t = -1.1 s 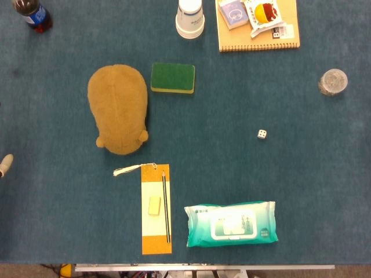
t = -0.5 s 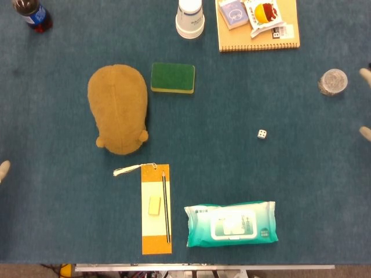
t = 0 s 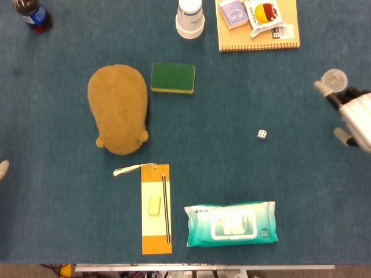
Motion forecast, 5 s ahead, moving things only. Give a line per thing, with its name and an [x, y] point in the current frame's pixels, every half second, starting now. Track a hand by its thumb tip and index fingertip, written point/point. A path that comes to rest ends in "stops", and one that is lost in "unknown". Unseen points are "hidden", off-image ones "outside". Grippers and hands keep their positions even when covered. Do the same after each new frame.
small white die: [262, 134] [262, 134] [262, 134] [262, 134] [262, 134] [262, 134] [261, 136] [259, 138] [258, 141] stops
left robot hand: [6, 162]/[0, 113] [4, 163]/[0, 114] [2, 165]/[0, 116] [3, 166]/[0, 116] [2, 166]/[0, 116] [2, 167]/[0, 117] [2, 166]/[0, 116] [2, 166]/[0, 116] [2, 165]/[0, 116] [5, 164]/[1, 114] [16, 164]/[3, 112]
right robot hand: [336, 131]/[316, 83] [313, 133]/[276, 99] [296, 144]/[260, 115] [292, 151]/[262, 127] [294, 151]/[265, 126] [294, 152]/[266, 126] [292, 156]/[265, 129] [291, 159]/[263, 132] [291, 162]/[262, 135] [302, 155]/[276, 124] [340, 123]/[330, 79]

